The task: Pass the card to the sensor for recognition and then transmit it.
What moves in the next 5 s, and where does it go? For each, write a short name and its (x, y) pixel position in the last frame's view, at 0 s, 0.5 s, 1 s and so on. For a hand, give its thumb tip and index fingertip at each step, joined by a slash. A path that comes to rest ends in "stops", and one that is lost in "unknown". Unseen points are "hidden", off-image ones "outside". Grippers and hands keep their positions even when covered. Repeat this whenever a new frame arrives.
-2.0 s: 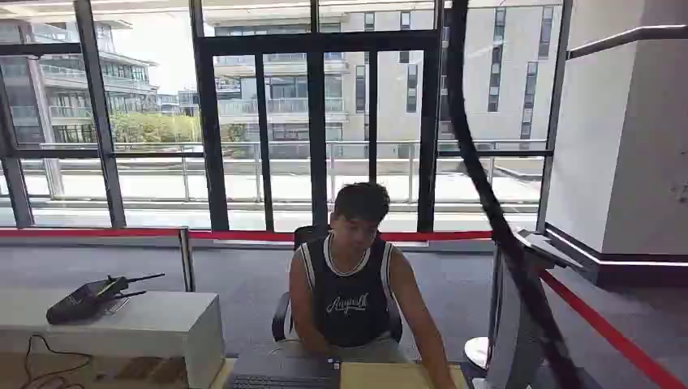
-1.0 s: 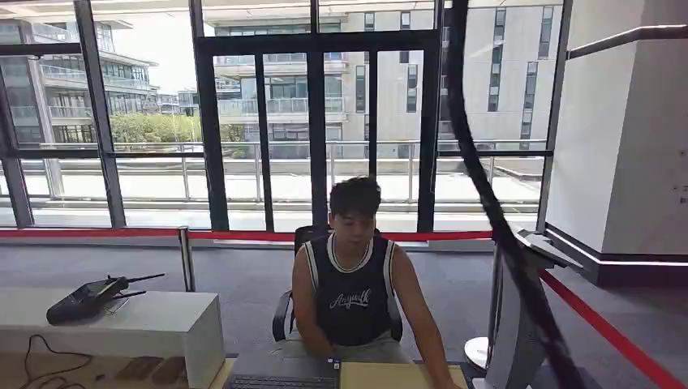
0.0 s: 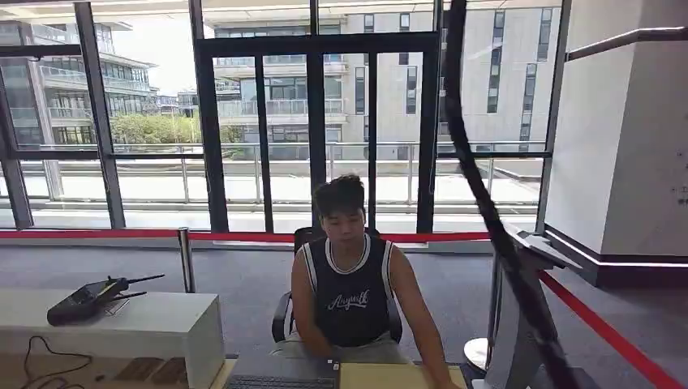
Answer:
black five-fingered robot hand: outside outside outside (409, 385)/(456, 332) (405, 384)/(443, 340) outside outside outside outside outside outside
human hand on the right: outside outside (431, 356)/(441, 371) (428, 378)/(443, 387) (435, 379)/(446, 387) (439, 384)/(454, 387) (440, 387)/(459, 387) stops

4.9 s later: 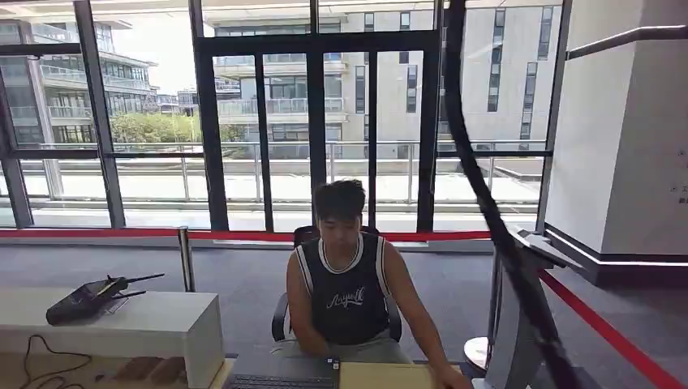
small card: hidden hidden hidden hidden hidden (423, 374) (412, 357) (403, 358) (375, 337) (355, 320) hidden
black five-fingered robot hand: outside outside outside outside outside (406, 387)/(418, 346) (404, 371)/(414, 329) (395, 372)/(409, 331) (395, 368)/(410, 313) (397, 363)/(411, 299) outside
human hand on the right: (440, 387)/(460, 387) (440, 386)/(459, 387) (438, 384)/(455, 387) (435, 382)/(450, 387) (413, 348)/(432, 360) (403, 354)/(420, 364) (395, 352)/(407, 358) (390, 354)/(402, 358) (375, 334)/(379, 344) (364, 319)/(362, 332) outside

